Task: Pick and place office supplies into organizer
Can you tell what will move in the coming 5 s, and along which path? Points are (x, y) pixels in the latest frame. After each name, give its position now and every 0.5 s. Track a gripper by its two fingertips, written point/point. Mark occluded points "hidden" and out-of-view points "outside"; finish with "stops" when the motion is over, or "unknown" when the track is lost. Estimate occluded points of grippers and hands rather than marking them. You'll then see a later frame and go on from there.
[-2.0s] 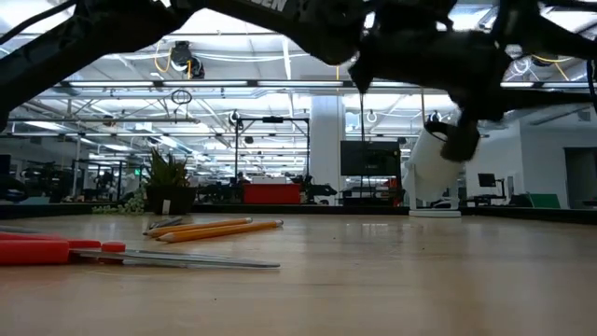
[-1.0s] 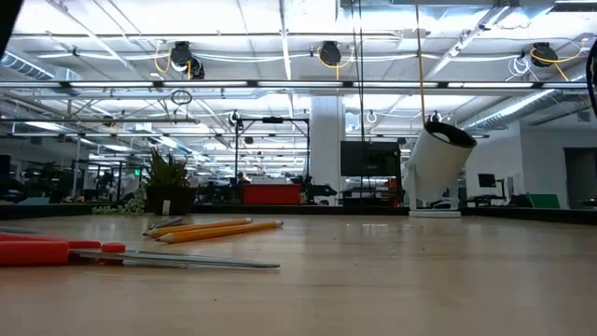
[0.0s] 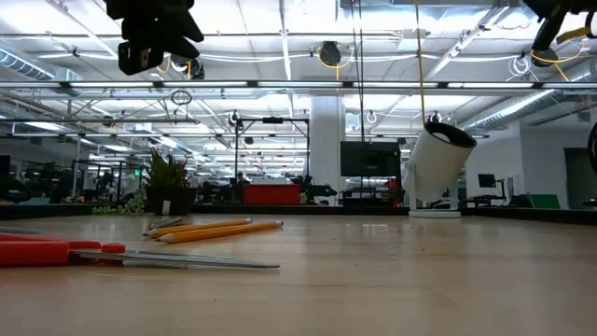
red-handled scissors: (107, 251) (107, 251) (107, 251) (107, 251) (107, 251) (107, 251) (105, 251) (101, 248) (104, 239) (106, 230) (147, 190)
robot's left gripper: (201, 58)/(204, 43) (203, 56)/(207, 41) (146, 48)/(145, 28) (76, 106)/(71, 90) (18, 205)/outside (18, 220)/(0, 209) (23, 224)/(2, 217) outside outside (16, 264)/(6, 262) (23, 260)/(21, 259)
robot's right gripper: outside (495, 45)/(494, 53) (495, 61)/(495, 69) (495, 64)/(495, 74) (495, 69)/(495, 79) stops

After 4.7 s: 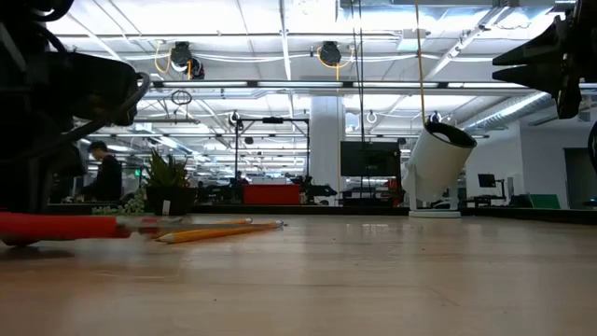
red-handled scissors: (107, 226) (174, 166) (241, 106) (295, 57) (301, 55) (305, 52) (305, 52) (306, 52) (314, 50) (327, 43) (341, 27)
robot's left gripper: (13, 263)/(10, 263) (40, 244)/(39, 242) (203, 140)/(206, 136) (253, 62)/(255, 60) (264, 53)/(266, 51) (268, 51)/(269, 49) (268, 51)/(269, 49) (267, 51)/(270, 49) (270, 55)/(274, 50) (271, 56)/(277, 45) (264, 74)/(282, 38)
robot's right gripper: (495, 69)/(495, 79) (495, 66)/(495, 79) (509, 23)/(502, 38) outside outside outside outside outside outside outside outside

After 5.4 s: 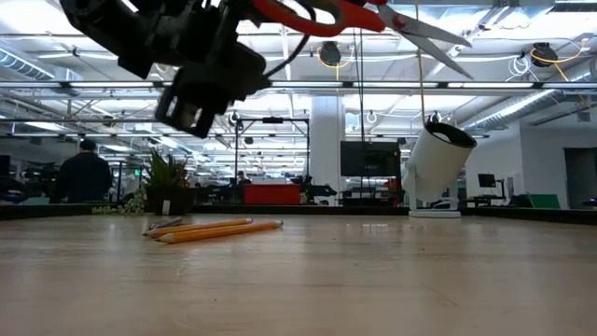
red-handled scissors: (353, 11) hidden hidden (353, 0) hidden hidden hidden hidden (560, 7) (576, 4) hidden
robot's left gripper: (269, 87)/(295, 24) (292, 44)/outside (291, 38)/(296, 9) (302, 3)/(302, 0) (311, 9)/(311, 8) (312, 33)/(313, 29) (311, 43)/(312, 39) (311, 39)/(311, 34) (311, 41)/(312, 36) (311, 42)/(312, 37) (312, 47)/(313, 43)

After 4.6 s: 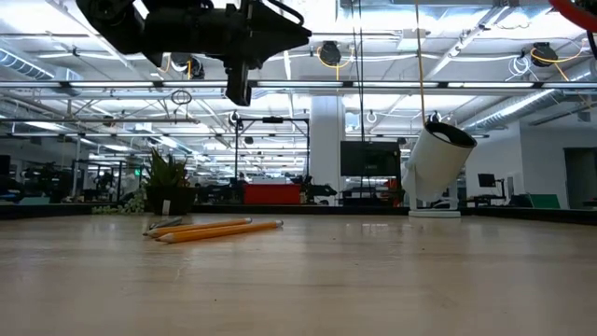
robot's left gripper: (312, 39)/(312, 35) (312, 48)/(313, 43) (311, 54)/(312, 50) (311, 54)/(312, 50) (311, 51)/(312, 47) (311, 49)/(312, 45) (312, 46)/(313, 41) (312, 40)/(313, 35) (311, 33)/(311, 28) (311, 34)/(311, 29) (307, 26)/(307, 21)

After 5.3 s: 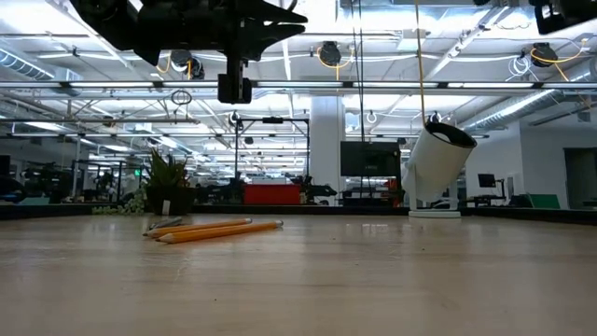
robot's left gripper: (307, 27)/(307, 21) (307, 27)/(308, 22) (308, 34)/(308, 29) (279, 63)/(280, 57) (206, 137)/(224, 109) (245, 142)/(263, 118) (239, 160)/(259, 137) (229, 203)/(258, 194) (198, 225)/(227, 220) (183, 259)/(210, 259) (199, 261)/(201, 261)
robot's right gripper: (576, 5)/(576, 5) outside outside (434, 1)/(434, 2) (419, 53)/(419, 57) outside (405, 6)/(405, 7) (397, 27)/(397, 27) (395, 24)/(395, 24) stops

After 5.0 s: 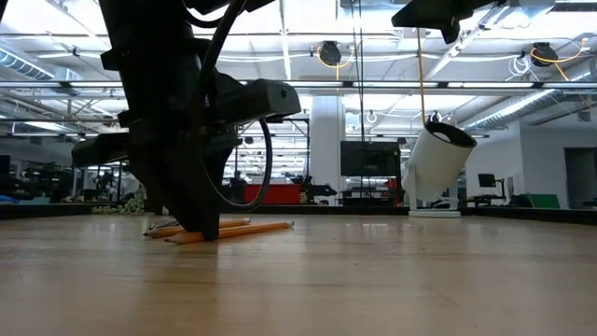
yellow pencil: (230, 232) (258, 227) (311, 206) (352, 186) (366, 174) (380, 162) (392, 143) (398, 100) (413, 46) hidden hidden
robot's left gripper: (199, 261)/(201, 261) (241, 235)/(244, 234) (300, 214)/(301, 213) (345, 191)/(346, 190) (376, 167)/(377, 166) (388, 154)/(388, 154) (388, 155)/(388, 154) (399, 144)/(401, 141) (393, 78)/(404, 60) outside outside
robot's right gripper: (393, 19)/(393, 20) (391, 24)/(391, 25) (390, 70)/(390, 72) (404, 106)/(409, 126) (403, 117)/(412, 145) (393, 130)/(402, 157) (389, 133)/(393, 149) (386, 124)/(386, 127) (403, 45)/(403, 47) outside outside

